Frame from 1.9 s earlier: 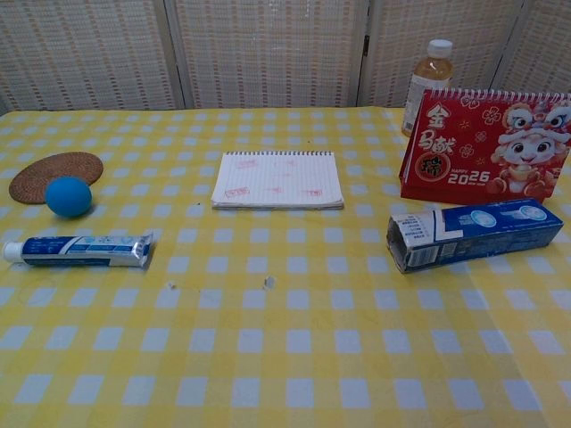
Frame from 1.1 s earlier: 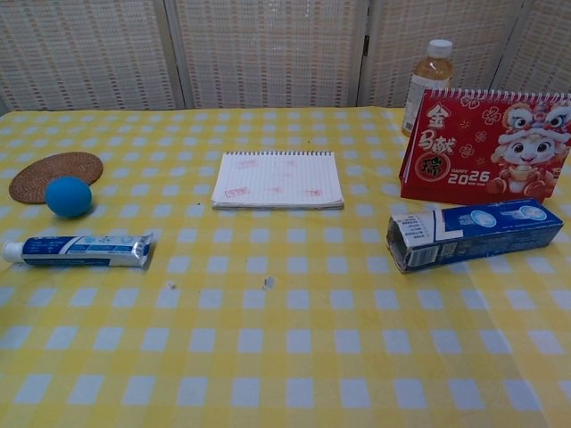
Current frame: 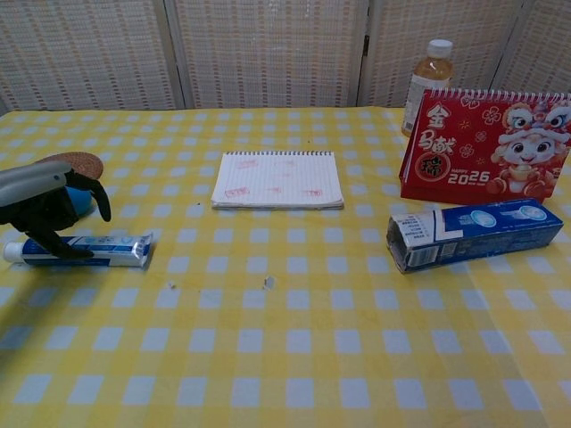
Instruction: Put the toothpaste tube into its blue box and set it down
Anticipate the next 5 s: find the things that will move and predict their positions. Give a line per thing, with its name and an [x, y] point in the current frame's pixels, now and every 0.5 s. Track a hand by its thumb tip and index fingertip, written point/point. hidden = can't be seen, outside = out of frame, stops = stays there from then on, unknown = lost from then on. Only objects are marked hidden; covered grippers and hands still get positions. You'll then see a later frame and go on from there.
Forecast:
blue and silver toothpaste tube: [79, 251] [79, 251] [80, 250] [84, 247] [94, 236] [121, 210] [137, 173] [123, 153] [109, 143] [106, 141] [101, 128]
left robot hand: [92, 254]/[108, 219] [100, 259]/[113, 226] [111, 264]/[125, 233] [118, 256]/[129, 233] [123, 240]/[133, 214] [126, 208]/[129, 168] [123, 161]/[120, 104] [108, 140]/[96, 79] [93, 128]/[79, 67] [89, 128]/[75, 65] [86, 114]/[69, 49]
right robot hand: outside outside outside outside outside outside outside [537, 246]/[476, 179] [481, 254]/[437, 205] [470, 255]/[441, 208] [467, 250]/[445, 202]

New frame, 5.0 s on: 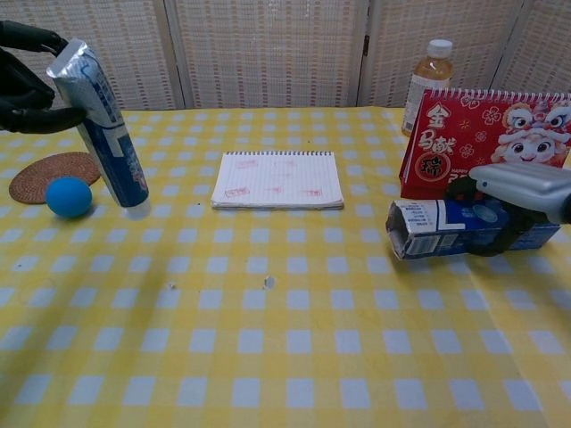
blue and silver toothpaste tube: [101, 128] [103, 74] [129, 43] [180, 29] [203, 20] [212, 21] [213, 19] [211, 12] hidden hidden hidden
blue toothpaste box: [470, 227] [451, 193] [394, 185] [316, 169] [270, 166] [251, 156] [247, 133] [248, 119] [262, 128] [308, 131] [397, 155]
left robot hand: [86, 114]/[69, 49] [77, 42]/[55, 0] outside outside outside outside outside outside outside outside outside
right robot hand: [467, 250]/[445, 202] [449, 220]/[436, 160] [392, 214]/[393, 152] [315, 200]/[323, 139] [268, 195]/[281, 137] [247, 184]/[263, 126] [241, 161]/[263, 105] [242, 148]/[266, 92] [251, 153]/[279, 95] [297, 157]/[323, 93] [392, 183]/[400, 111]

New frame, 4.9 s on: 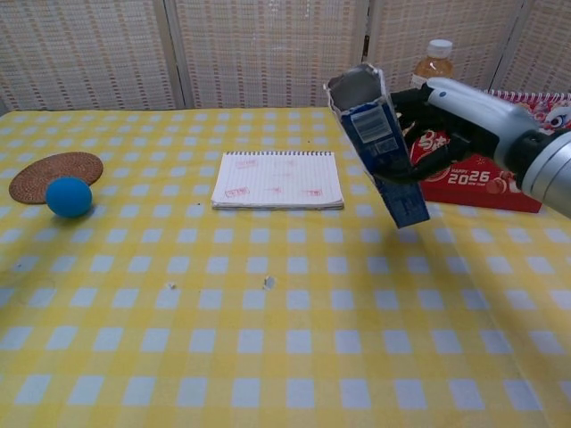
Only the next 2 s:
blue toothpaste box: [378, 144] [471, 198] [441, 241] stops
left robot hand: outside [6, 66]/[9, 34] [12, 76]/[13, 46] outside outside
right robot hand: [374, 174]/[385, 100] [467, 221]/[457, 155] [462, 223]/[426, 143] [551, 192]/[511, 89] outside

